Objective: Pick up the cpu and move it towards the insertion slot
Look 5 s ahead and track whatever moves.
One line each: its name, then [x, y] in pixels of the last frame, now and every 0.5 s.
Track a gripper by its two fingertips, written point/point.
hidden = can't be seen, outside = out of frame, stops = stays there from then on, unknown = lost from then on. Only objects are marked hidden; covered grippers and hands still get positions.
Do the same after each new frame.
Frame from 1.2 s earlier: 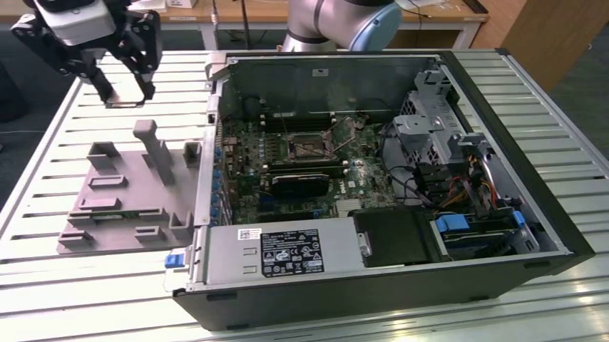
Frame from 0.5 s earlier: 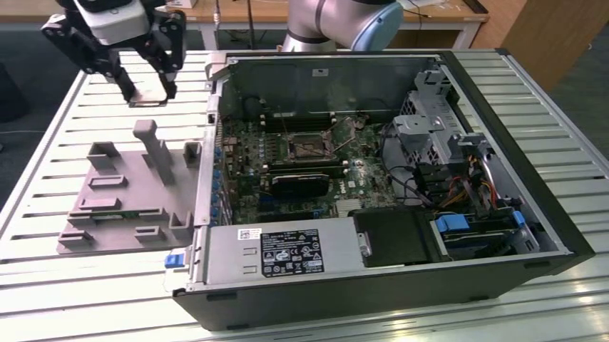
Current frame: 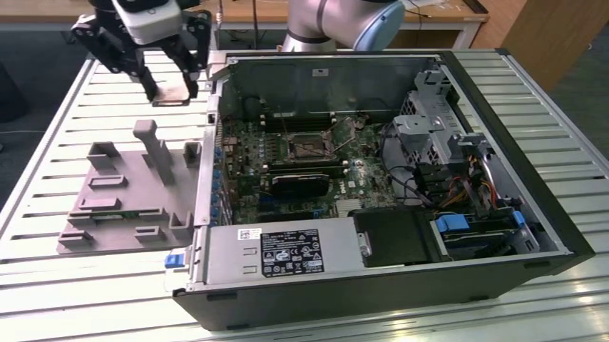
square silver CPU: [170, 94] [186, 94] [204, 92] [223, 91] [242, 91] [261, 90] [280, 90] [298, 89] [312, 89] [321, 89] [325, 88]
black two-finger gripper: [152, 97]/[193, 94] [167, 96]/[208, 93] [185, 96]/[226, 92] [204, 95]/[244, 91] [223, 94]/[263, 91] [242, 94]/[282, 91] [261, 93]/[300, 91] [278, 92]/[318, 90] [293, 92]/[332, 90] [301, 92]/[341, 90] [307, 91]/[345, 89]

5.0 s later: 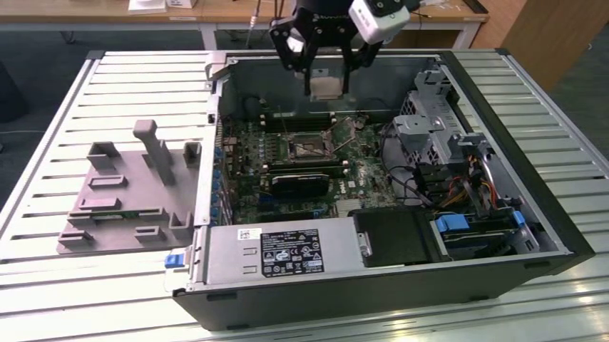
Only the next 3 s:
square silver CPU: [325, 88] [326, 85] [327, 81] [327, 78] [326, 73] [324, 68] [323, 65]
black two-finger gripper: [307, 91]/[345, 89] [308, 88]/[345, 86] [309, 84]/[345, 83] [310, 81]/[345, 80] [309, 76]/[343, 75] [308, 72]/[341, 71] [306, 68]/[340, 66]

